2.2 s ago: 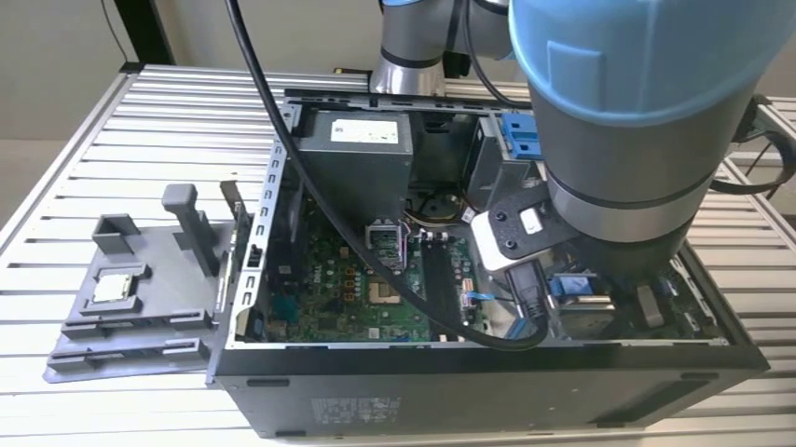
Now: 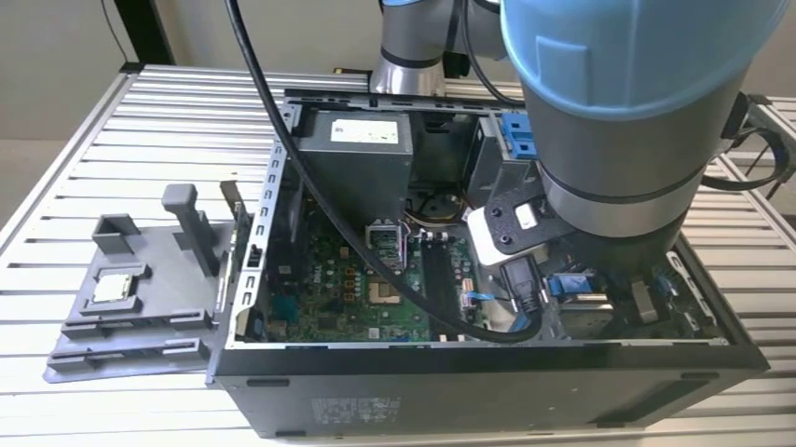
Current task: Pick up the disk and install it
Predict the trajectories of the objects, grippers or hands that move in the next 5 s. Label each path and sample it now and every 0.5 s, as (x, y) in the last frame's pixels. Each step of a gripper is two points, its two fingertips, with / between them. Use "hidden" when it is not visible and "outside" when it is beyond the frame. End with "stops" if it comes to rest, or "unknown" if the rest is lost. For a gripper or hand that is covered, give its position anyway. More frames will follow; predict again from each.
gripper: (615, 279)/(615, 279) (617, 275)/(617, 275) (617, 275)/(617, 275) (617, 275)/(617, 275) (596, 231)/(641, 316) (598, 228)/(644, 313) (601, 224)/(647, 310) (607, 222)/(654, 308) (620, 217)/(668, 302) stops

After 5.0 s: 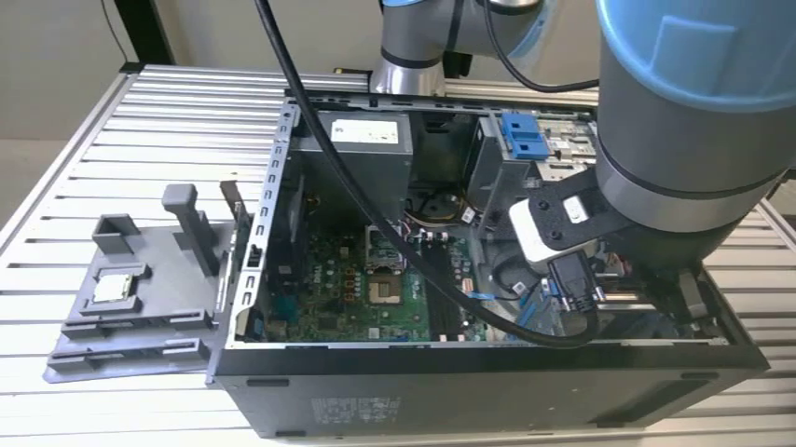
gripper: (622, 220)/(673, 306) (623, 221)/(676, 308) (625, 221)/(681, 309) (625, 223)/(683, 311) (625, 222)/(686, 309) (629, 221)/(692, 306) (632, 224)/(698, 310) (634, 224)/(703, 309) (635, 223)/(707, 306) (637, 228)/(713, 310) (637, 242)/(721, 322)

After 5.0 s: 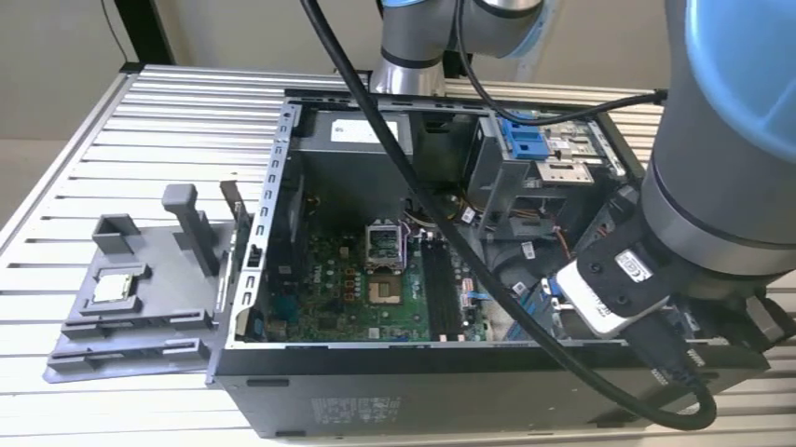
gripper: (637, 242)/(721, 322) (635, 253)/(725, 331) (629, 250)/(721, 325) (620, 249)/(715, 318) (614, 242)/(708, 308) (613, 240)/(707, 303) (620, 238)/(716, 300) (620, 237)/(715, 298) (662, 268)/(662, 268) stops

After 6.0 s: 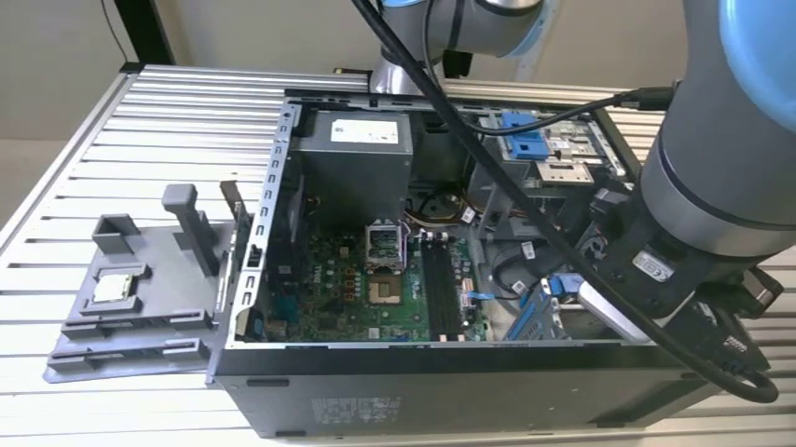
gripper: (653, 269)/(653, 269) (656, 263)/(656, 263) (663, 258)/(663, 258) (664, 261)/(664, 261) (657, 262)/(657, 262) (651, 272)/(651, 272) (639, 279)/(639, 279) (623, 283)/(623, 283) (604, 285)/(604, 285) stops

